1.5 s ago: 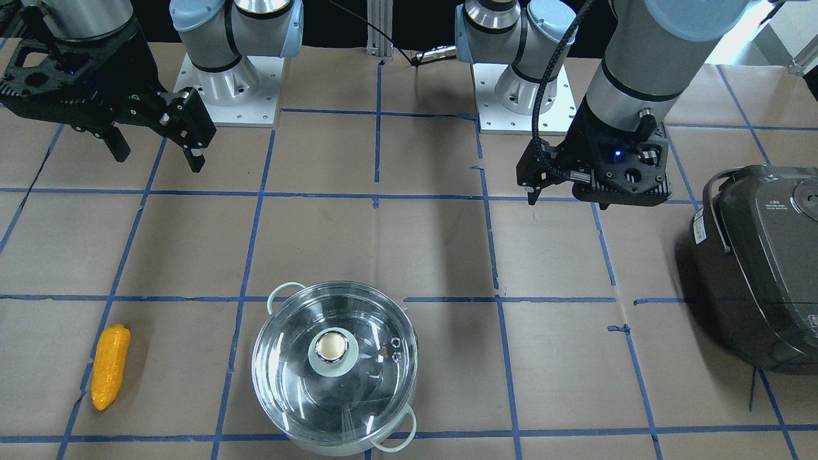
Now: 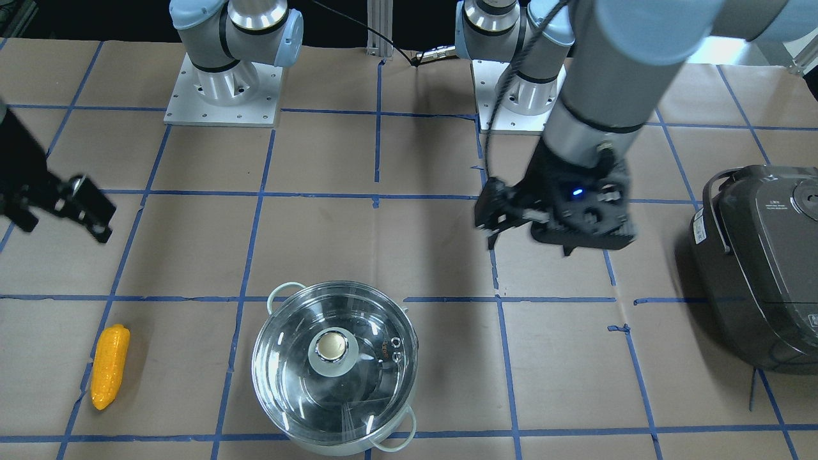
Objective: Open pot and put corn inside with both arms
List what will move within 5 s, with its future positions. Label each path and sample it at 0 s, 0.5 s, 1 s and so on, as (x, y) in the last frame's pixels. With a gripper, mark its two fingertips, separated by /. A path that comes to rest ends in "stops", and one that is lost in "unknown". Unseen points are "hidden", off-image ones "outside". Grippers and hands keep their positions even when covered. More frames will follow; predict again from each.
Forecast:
glass pot lid: (334, 362) (334, 362) (334, 362) (334, 362) (334, 358) (334, 355) (385, 346) (477, 346) (548, 355) (574, 363) (578, 369)
yellow corn cob: (110, 365) (110, 365) (110, 365) (110, 365) (107, 365) (103, 365) (113, 354) (207, 346) (309, 352) (334, 367) (341, 368)
robot's left gripper: (560, 251)/(492, 245) (423, 329)/(356, 328) (360, 355)/(294, 356) (358, 351)/(295, 352) (352, 352)/(302, 353) (345, 348)/(311, 349) (386, 324)/(350, 324) (493, 336)/(456, 336) (579, 353)/(548, 352) (598, 361)/(571, 357) (597, 366)/(570, 362)
robot's right gripper: (109, 239)/(40, 229) (116, 315)/(55, 307) (129, 340)/(75, 335) (133, 347)/(81, 346) (133, 359)/(85, 358) (130, 361)/(101, 360) (109, 348)/(85, 348) (231, 333)/(203, 334) (343, 343)/(318, 343) (353, 360)/(330, 360) (366, 352)/(314, 352)

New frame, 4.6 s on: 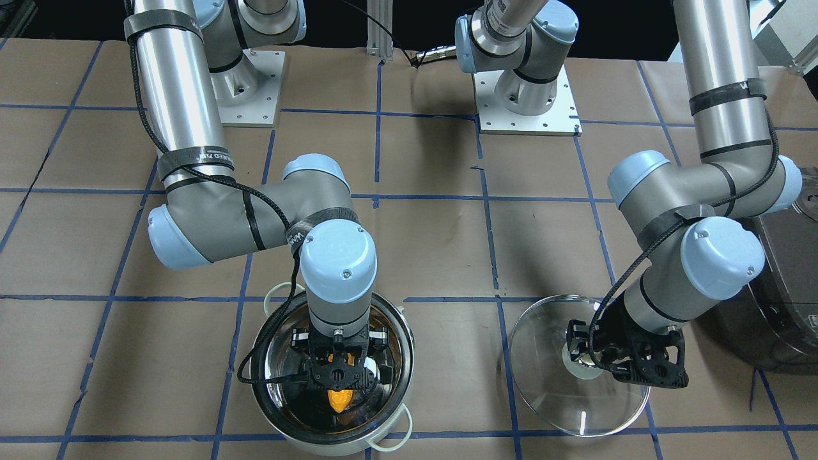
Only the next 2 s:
glass pot lid: (580, 365) (577, 370) (573, 375) stops
robot's left gripper: (599, 360)/(572, 357) (596, 368)/(570, 364) (613, 359)/(563, 352) (597, 286)/(538, 279) (578, 224)/(516, 214)
robot's right gripper: (355, 359)/(328, 359) (365, 345)/(309, 346) (310, 268)/(244, 264) (225, 172)/(160, 165) (236, 166)/(172, 163)

